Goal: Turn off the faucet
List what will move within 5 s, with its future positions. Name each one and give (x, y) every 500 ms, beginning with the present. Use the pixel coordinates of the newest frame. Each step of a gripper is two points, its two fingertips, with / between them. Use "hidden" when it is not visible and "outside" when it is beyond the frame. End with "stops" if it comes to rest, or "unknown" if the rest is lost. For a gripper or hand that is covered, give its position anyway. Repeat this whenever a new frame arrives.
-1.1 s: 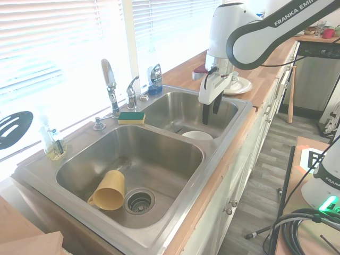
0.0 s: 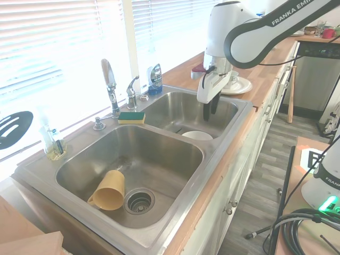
white robot gripper with black fingers: (206, 120)/(213, 114) (207, 115)/(210, 112) (198, 106)/(199, 105) (176, 93)/(177, 92) (150, 80)/(152, 79) (137, 75)/(139, 74) (135, 78)/(136, 77) (132, 80)/(134, 80) (141, 87)/(142, 87) (151, 95)/(152, 95) (183, 109)/(185, 109)

